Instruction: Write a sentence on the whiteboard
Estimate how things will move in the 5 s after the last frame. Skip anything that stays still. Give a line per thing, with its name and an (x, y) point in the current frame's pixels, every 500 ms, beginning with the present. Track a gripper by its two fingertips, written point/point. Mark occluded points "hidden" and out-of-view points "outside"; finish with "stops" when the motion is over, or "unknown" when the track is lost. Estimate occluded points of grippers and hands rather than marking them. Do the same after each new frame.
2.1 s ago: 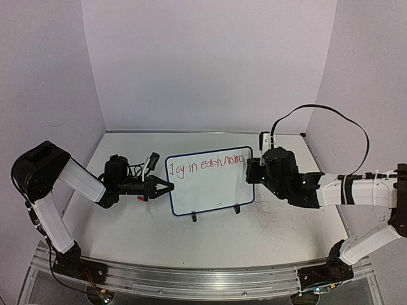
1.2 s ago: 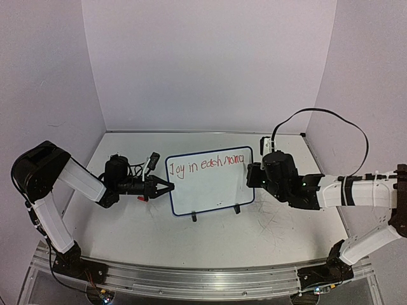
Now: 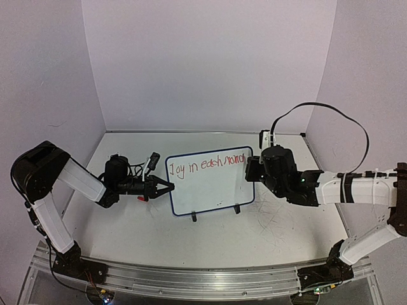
white marker pen: (251, 159) (251, 160) (252, 166) (256, 161) (255, 158) (255, 160) (256, 164) (257, 166) (258, 161) stops
right gripper: (247, 159)/(250, 157) (248, 160)/(251, 158) (249, 166)/(251, 164) (252, 161)/(255, 158) (252, 158)/(254, 155) (252, 160)/(255, 158) (252, 164)/(255, 162) (253, 166)/(256, 163) (255, 161)/(257, 158) stops

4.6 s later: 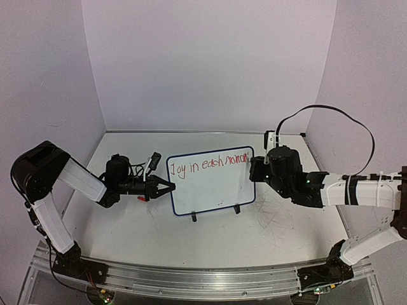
white marker pen: (254, 159) (256, 159) (260, 159) (260, 162) (259, 164) (258, 167) (269, 162) (277, 158) (275, 161) (273, 171) (271, 173)
left gripper: (175, 188)/(175, 185) (175, 188)/(175, 185) (175, 188)/(175, 185) (175, 188)/(175, 185) (175, 188)/(175, 185) (175, 188)/(175, 185) (171, 186)/(171, 183) (161, 182)/(160, 179) (144, 185)/(146, 178) (136, 197)/(146, 186) (139, 198)/(146, 189)
right gripper: (251, 159)/(254, 157) (253, 159)/(256, 157) (256, 159)/(259, 157) (256, 163)/(259, 160) (256, 165)/(258, 162) (255, 167)/(258, 164) (265, 162)/(267, 159) (272, 158)/(275, 154) (270, 161)/(273, 158) (269, 171)/(271, 168) (266, 173)/(269, 170)

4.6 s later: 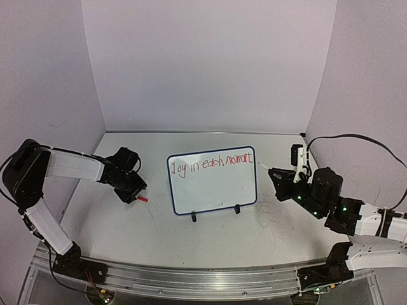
white marker pen: (273, 172) (271, 173) (240, 179) (188, 188) (178, 188) (215, 174) (224, 174) (238, 172) (244, 172) stops
red marker cap: (142, 199) (144, 198) (140, 193) (136, 201) (156, 261) (167, 265) (177, 254) (177, 257) hidden hidden hidden
left gripper: (135, 199)/(146, 187) (139, 198)/(146, 190) (135, 192)/(139, 187) (126, 184)/(128, 179) (128, 190)/(131, 181) (144, 206)/(147, 202) (164, 238)/(168, 234) (177, 262)/(185, 256) (175, 263)/(184, 258) stops
right gripper: (268, 172)/(271, 169) (266, 173)/(269, 170) (235, 179)/(238, 176) (184, 188)/(187, 184) (174, 188)/(176, 185) (211, 174)/(213, 171) (220, 174)/(223, 171) (234, 172)/(236, 169) (240, 172)/(242, 169) stops

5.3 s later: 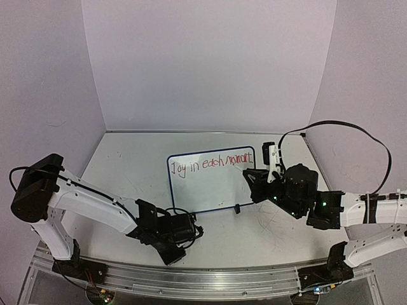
white marker pen: (247, 172) (247, 172) (221, 175) (187, 170) (155, 160) (145, 156) (143, 153) (145, 158) stops
red marker cap: hidden hidden hidden (133, 153) (122, 141) stops
left gripper: (172, 262)/(181, 257) (173, 262)/(180, 259) (152, 196)/(154, 191) (131, 152)/(129, 147) (120, 141)/(117, 136) stops
right gripper: (242, 172)/(245, 169) (242, 172)/(245, 169) (217, 175)/(219, 171) (183, 170)/(185, 166) (151, 161)/(154, 157) (142, 157)/(145, 153) (139, 154)/(142, 150) (141, 159)/(144, 154) stops

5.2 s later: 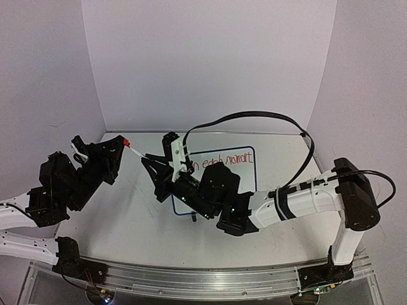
white marker pen: (146, 159) (147, 157) (147, 156) (146, 156) (146, 157) (145, 156) (142, 152) (141, 145) (153, 130) (180, 138) (233, 154)
red marker cap: (125, 142) (125, 142) (126, 142) (125, 143) (125, 143) (125, 143) (126, 142) (129, 136) (136, 119) (161, 128) (217, 147)
left gripper: (123, 142)/(120, 137) (123, 142)/(120, 137) (124, 142)/(121, 137) (123, 142)/(120, 137) (123, 143)/(120, 138) (123, 142)/(120, 138) (124, 141)/(121, 137) (127, 136)/(124, 132) (134, 120)/(131, 116) (150, 137)/(147, 132) (166, 150)/(162, 146)
right gripper: (142, 159)/(145, 155) (142, 158)/(146, 153) (143, 156)/(146, 153) (142, 156)/(145, 152) (141, 157)/(145, 153) (141, 157)/(145, 153) (138, 153)/(141, 149) (136, 145)/(140, 141) (148, 130)/(151, 125) (175, 138)/(178, 133) (228, 153)/(231, 149)

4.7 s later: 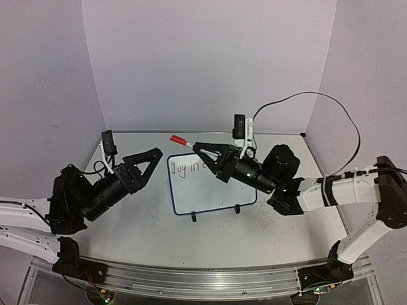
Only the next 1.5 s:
white marker pen: (198, 149) (263, 159) (288, 174) (284, 194)
red marker cap: (178, 140) (252, 153) (278, 171) (275, 186)
left gripper: (161, 154)/(157, 149) (170, 147)/(167, 143) (175, 146)/(172, 142) (173, 135)/(171, 130)
right gripper: (193, 148)/(196, 144) (258, 157)/(262, 154) (282, 173)/(286, 170) (282, 181)/(286, 177)

